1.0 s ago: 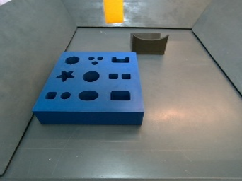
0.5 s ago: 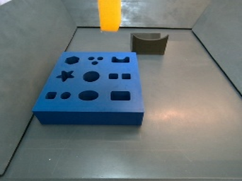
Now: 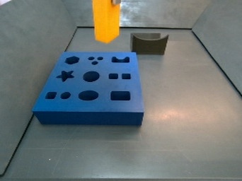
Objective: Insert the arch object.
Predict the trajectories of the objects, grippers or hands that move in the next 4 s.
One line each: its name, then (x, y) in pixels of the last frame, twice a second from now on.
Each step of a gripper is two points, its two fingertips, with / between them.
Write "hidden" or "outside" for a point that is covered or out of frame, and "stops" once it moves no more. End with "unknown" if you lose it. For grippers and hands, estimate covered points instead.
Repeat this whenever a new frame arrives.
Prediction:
orange arch block: (106, 15) (106, 16) (108, 16) (114, 18) (117, 24) (119, 30) (120, 42) (121, 52) (121, 57)
gripper: (119, 2)/outside (115, 10)/(101, 5) (111, 12)/(104, 6) (118, 14)/(115, 8) (119, 21)/(120, 16) (118, 30)/(119, 24) (121, 43)/(122, 36) (120, 53)/(120, 46) (121, 60)/(122, 53)

